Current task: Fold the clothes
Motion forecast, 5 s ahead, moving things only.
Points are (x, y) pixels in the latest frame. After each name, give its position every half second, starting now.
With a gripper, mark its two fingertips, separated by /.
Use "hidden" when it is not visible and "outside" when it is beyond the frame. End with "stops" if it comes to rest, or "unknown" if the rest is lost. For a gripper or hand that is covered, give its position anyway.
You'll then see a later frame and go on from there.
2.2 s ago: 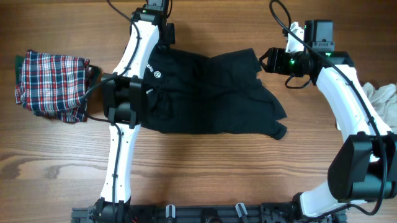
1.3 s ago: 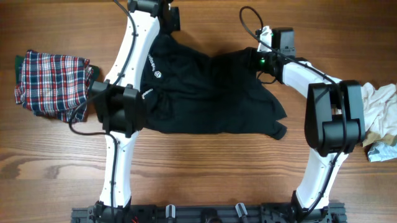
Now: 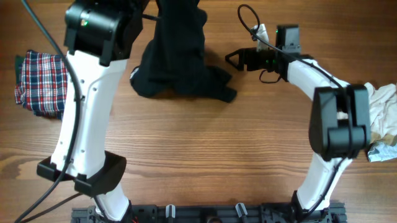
black polo shirt: (178, 61) (169, 47) (171, 42) (169, 42) (168, 44) (171, 48) (169, 50) (181, 48) (193, 45) (174, 44) (161, 43)
robot's right gripper: (227, 57)/(241, 55) (227, 48)/(239, 36) (195, 66)/(198, 55) (221, 46)/(222, 45) (182, 76)/(194, 57) (190, 57)/(209, 41) (186, 61)/(203, 39) (218, 48)/(218, 48) (277, 42)/(277, 42) (229, 83)/(234, 75) (196, 79)/(206, 60)

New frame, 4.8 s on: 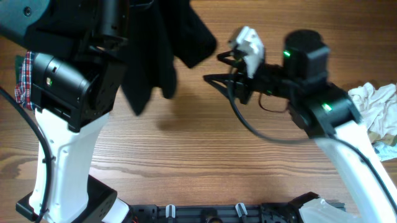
black polo shirt: (158, 43) (166, 42) (169, 50) (186, 43) (227, 41) (307, 75) (319, 91) (280, 89) (263, 108) (282, 85) (282, 74)
robot's right gripper: (204, 77)/(215, 59) (193, 60)/(208, 33) (192, 42)/(207, 20) (255, 19)/(256, 19) outside outside (318, 11)/(318, 11) (281, 27)/(281, 27) (278, 51)/(278, 51) (320, 0)/(321, 0) outside

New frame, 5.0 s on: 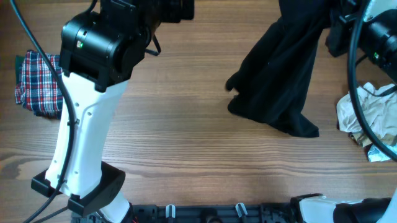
black polo shirt: (282, 74) (282, 74) (282, 73) (282, 74) (281, 74) (280, 75) (276, 77) (273, 79) (277, 78) (283, 80) (288, 83)
robot's left gripper: outside (207, 44)/(241, 60) (242, 44)/(265, 64) (271, 80)/(273, 85) (271, 92)/(271, 93) (279, 59)/(279, 59) (269, 47)/(273, 53) (266, 50)/(281, 69) (252, 39)/(270, 57) (257, 43)/(278, 65) (277, 64)/(295, 87)

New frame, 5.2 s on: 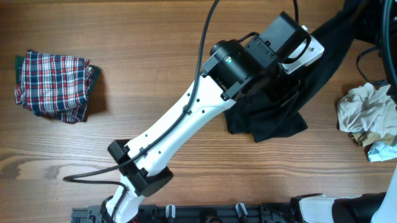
black polo shirt: (289, 85) (289, 85) (288, 84) (287, 82) (287, 80) (287, 79) (287, 79) (287, 79) (285, 79) (276, 76) (245, 74)
robot's left gripper: (280, 67)/(297, 89) (280, 73)/(299, 93) (281, 67)/(304, 85) (281, 65)/(304, 81) (273, 47)/(289, 57) (257, 40)/(280, 52) (235, 27)/(262, 39) (266, 46)/(293, 60) (289, 60)/(289, 60) (267, 36)/(267, 36) (249, 10)/(249, 10)

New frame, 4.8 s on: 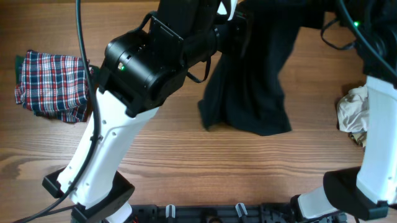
black polo shirt: (253, 69) (233, 81) (210, 65) (165, 56) (121, 46) stops
robot's left gripper: (249, 12)/(249, 12) outside outside outside outside outside outside outside outside outside outside
robot's right gripper: outside outside (227, 39)/(246, 30) (175, 81)/(188, 69) (145, 95)/(158, 82) (142, 94)/(159, 76) (144, 92)/(160, 71) (141, 92)/(151, 78) (137, 84)/(138, 83) (134, 91)/(140, 82) (145, 91)/(145, 91)

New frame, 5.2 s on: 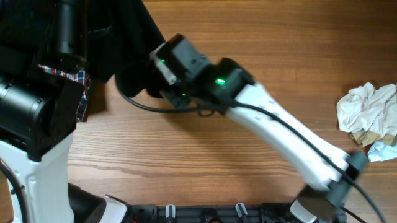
black polo shirt: (122, 45) (125, 49) (119, 46) (121, 48) (123, 50) (125, 50) (146, 46) (189, 43) (207, 71) (206, 99) (208, 85)
robot's left gripper: outside outside outside outside outside outside outside outside outside (145, 18)/(145, 18) outside
robot's right gripper: (172, 86)/(172, 86) (178, 74)/(178, 74) (146, 98)/(162, 77) (153, 92)/(169, 71) (166, 78)/(182, 58) (163, 75)/(163, 74) (203, 47)/(204, 47) (340, 11)/(341, 11) (368, 33)/(369, 33) (332, 41)/(332, 41) (281, 24)/(311, 24)

